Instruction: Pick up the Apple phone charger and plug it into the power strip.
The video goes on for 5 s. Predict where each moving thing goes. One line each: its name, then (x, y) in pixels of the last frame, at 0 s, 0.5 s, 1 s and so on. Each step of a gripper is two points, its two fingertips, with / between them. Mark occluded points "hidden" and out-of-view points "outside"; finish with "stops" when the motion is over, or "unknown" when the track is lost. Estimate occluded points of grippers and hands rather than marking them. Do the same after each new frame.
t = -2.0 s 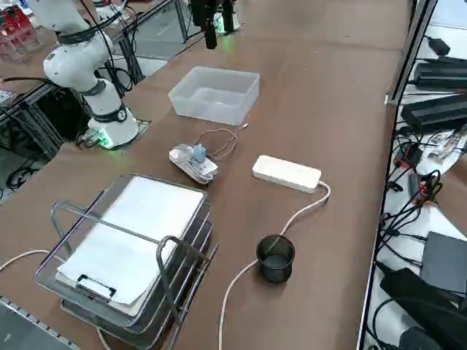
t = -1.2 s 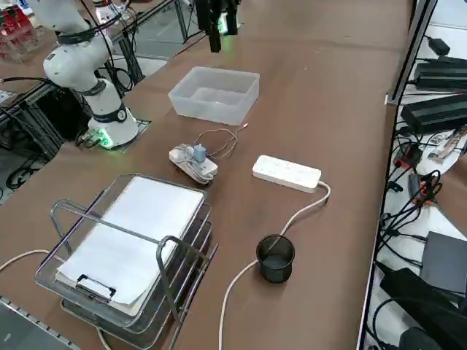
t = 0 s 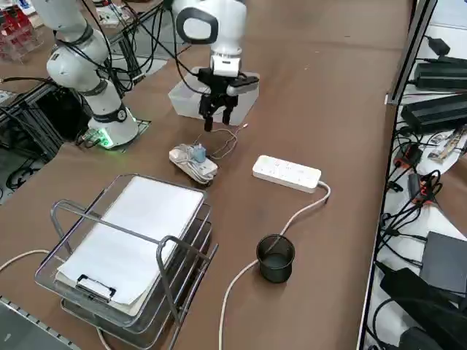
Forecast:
light blue phone charger: (199, 153) (199, 153) (199, 153) (199, 153) (199, 154) (199, 154) (200, 154) (201, 154) (203, 153) (210, 144) (229, 122)
gripper: (208, 131)/(226, 124) (196, 144)/(215, 138) (194, 148)/(213, 143) (192, 152)/(209, 148) (192, 154)/(206, 151) (195, 155)/(203, 153) (195, 155)/(203, 153) (197, 155)/(203, 152) (198, 154)/(204, 151) (205, 147)/(211, 144) (225, 123)/(231, 119)

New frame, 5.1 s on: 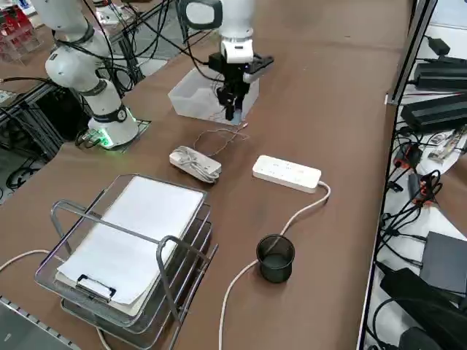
light blue phone charger: (235, 116) (254, 121) (268, 127) (268, 135) (267, 144) (267, 151) (265, 154) stops
gripper: (231, 119)/(237, 114) (256, 117)/(263, 111) (262, 133)/(269, 128) (261, 146)/(267, 140) (264, 150)/(270, 144) (262, 154)/(268, 148) stops

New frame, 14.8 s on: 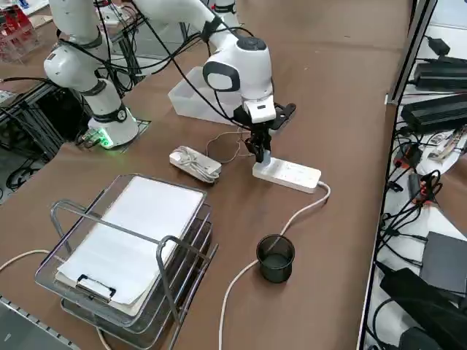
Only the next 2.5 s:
gripper: (261, 160)/(266, 154) (260, 161)/(266, 154) (255, 163)/(269, 147) (259, 146)/(274, 130) (252, 115)/(266, 98) (236, 80)/(249, 63)

